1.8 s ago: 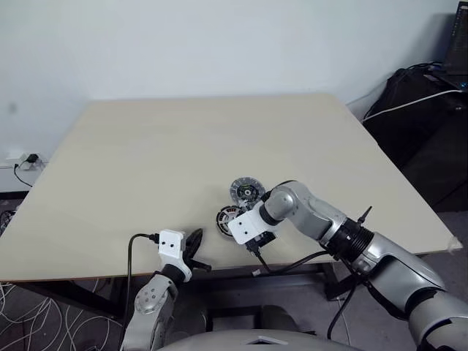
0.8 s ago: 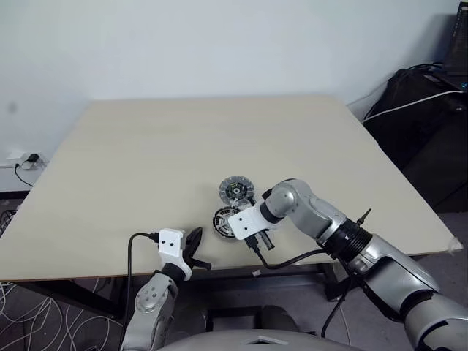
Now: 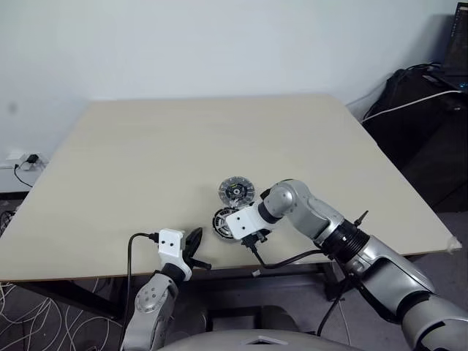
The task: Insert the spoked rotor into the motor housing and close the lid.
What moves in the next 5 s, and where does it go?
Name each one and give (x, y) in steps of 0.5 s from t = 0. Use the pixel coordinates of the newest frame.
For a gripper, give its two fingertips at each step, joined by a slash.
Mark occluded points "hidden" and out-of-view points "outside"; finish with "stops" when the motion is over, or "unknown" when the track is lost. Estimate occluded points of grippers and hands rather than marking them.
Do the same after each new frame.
round gray motor housing: (229, 225) (230, 224) (232, 223) (241, 222) (232, 221) (223, 223) stops
hinged gray housing lid: (237, 192) (238, 191) (254, 204) (271, 226) (263, 216) (249, 204) (249, 206) (249, 206) (249, 206) (243, 206) (233, 204)
spoked rotor: (228, 223) (230, 222) (234, 220) (246, 220) (234, 218) (223, 220) stops
right gripper: (233, 211)/(239, 224) (234, 207)/(244, 229) (230, 211)/(234, 228) (239, 212)/(237, 232) (227, 213)/(225, 230) (217, 215)/(212, 229) (190, 181)/(189, 183) (271, 150)/(266, 154) (277, 191)/(272, 196) (251, 191)/(246, 196) (230, 187)/(226, 191)

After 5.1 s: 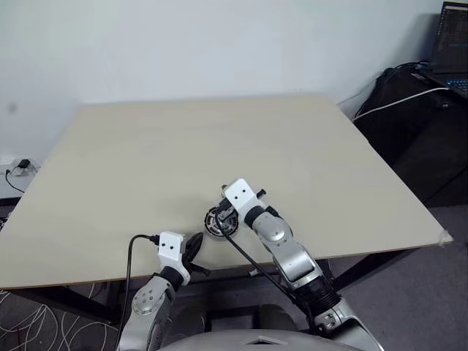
hinged gray housing lid: (230, 203) (227, 208) (223, 216) (223, 217) (220, 221) (222, 219) (222, 220) stops
right gripper: (227, 186)/(223, 191) (225, 192)/(221, 197) (231, 198)/(226, 204) (228, 192)/(225, 195) (223, 199)/(220, 201) (224, 198)/(220, 202) (224, 203)/(218, 216) (223, 207)/(215, 229) stops

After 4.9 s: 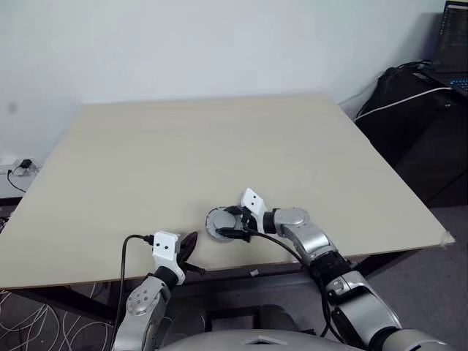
left gripper: (195, 232)/(197, 233) (195, 232)/(197, 233) (197, 233)/(200, 234) (197, 233)/(200, 234) (197, 233)/(200, 234) (197, 233)/(200, 234) (197, 230)/(199, 231) (197, 217)/(199, 219) (203, 208)/(205, 211) (211, 211)/(213, 214) (213, 213)/(214, 216)

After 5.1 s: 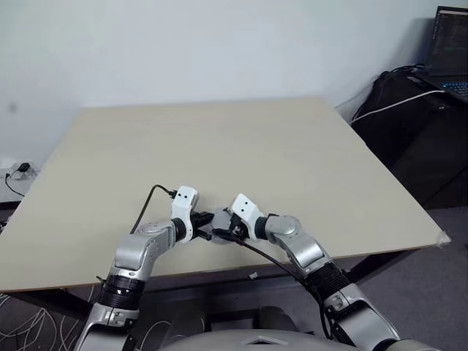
right gripper: (223, 209)/(212, 230) (224, 210)/(213, 230) (226, 210)/(213, 234) (233, 212)/(222, 229) (240, 214)/(234, 224) (244, 218)/(241, 222) (232, 220)/(236, 226) (230, 220)/(237, 229) (222, 224)/(230, 233) (224, 225)/(231, 233) (223, 229)/(230, 236)

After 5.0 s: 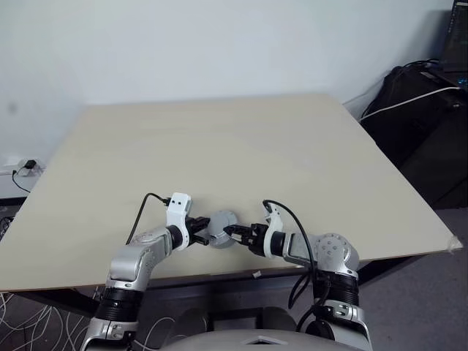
round gray motor housing: (222, 230) (221, 230) (221, 229) (224, 221) (216, 210) (211, 213) (204, 218) (199, 220) (198, 220) (198, 219) (178, 209)
hinged gray housing lid: (222, 226) (221, 224) (220, 223) (223, 216) (216, 205) (210, 208) (204, 213) (199, 216) (197, 215) (197, 215) (178, 205)
left gripper: (209, 217)/(210, 221) (209, 209)/(210, 213) (209, 200)/(211, 205) (189, 233)/(189, 237) (190, 221)/(192, 230) (190, 215)/(195, 231) (192, 216)/(198, 234) (197, 214)/(203, 237) (194, 214)/(198, 234) (195, 213)/(197, 233) (174, 203)/(177, 220)
right gripper: (223, 229)/(230, 236) (223, 228)/(230, 236) (224, 227)/(230, 235) (228, 218)/(234, 227) (221, 206)/(228, 217) (216, 209)/(224, 220) (211, 214)/(220, 225) (206, 216)/(216, 227) (206, 216)/(216, 227) (206, 215)/(216, 227) (211, 217)/(219, 228)

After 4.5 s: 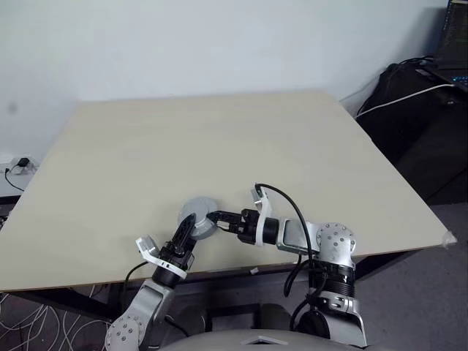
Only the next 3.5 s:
round gray motor housing: (198, 219) (178, 209) (158, 199) (156, 186) (168, 187) (167, 189) stops
hinged gray housing lid: (197, 215) (178, 205) (158, 195) (156, 183) (168, 183) (167, 186) stops
left gripper: (195, 213)/(197, 233) (174, 203)/(177, 220) (154, 193)/(156, 207) (151, 180)/(152, 192) (161, 178)/(162, 191) (157, 178)/(158, 192) (160, 214)/(160, 224) (152, 213)/(182, 210)
right gripper: (206, 215)/(216, 227) (211, 217)/(219, 228) (216, 219)/(223, 228) (219, 221)/(225, 230) (219, 222)/(225, 230) (219, 221)/(224, 230) (219, 217)/(225, 226) (246, 208)/(271, 200)

